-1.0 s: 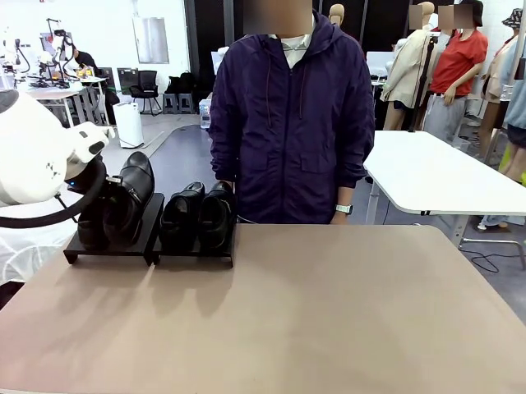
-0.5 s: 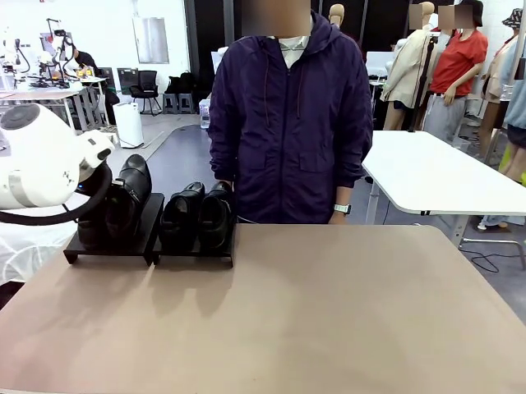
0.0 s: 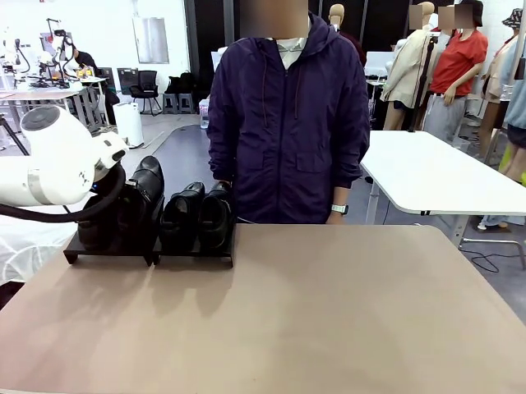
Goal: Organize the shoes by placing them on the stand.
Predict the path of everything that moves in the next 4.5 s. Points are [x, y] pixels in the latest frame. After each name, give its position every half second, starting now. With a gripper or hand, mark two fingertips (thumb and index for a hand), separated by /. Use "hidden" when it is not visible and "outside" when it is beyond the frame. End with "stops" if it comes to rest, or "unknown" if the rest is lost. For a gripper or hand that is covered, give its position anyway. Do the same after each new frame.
black leather shoe: [141, 200] [139, 206] [138, 213] stops
human hand on the left: [232, 206]/[228, 218] [231, 206]/[227, 218] [231, 206]/[227, 218] [231, 206]/[227, 218] [233, 206]/[229, 217] [235, 206]/[231, 218] [238, 210]/[233, 222] [254, 222]/[249, 234] [263, 224]/[257, 235] [270, 220]/[264, 225]
human hand on the right: [325, 233]/[329, 245] [324, 233]/[328, 245] [324, 233]/[328, 245] [324, 233]/[328, 244] [325, 232]/[329, 244] [327, 232]/[332, 244] [333, 232]/[338, 244] [347, 234]/[351, 245] [355, 236]/[359, 248] [353, 240]/[357, 250]
robot's left gripper: [129, 199]/[127, 199] [127, 205]/[125, 204] [129, 207]/[125, 207] [136, 205]/[116, 205] [136, 194]/[105, 193] [117, 201]/[87, 197] [37, 225]/[17, 229] [32, 218]/[14, 226] stops

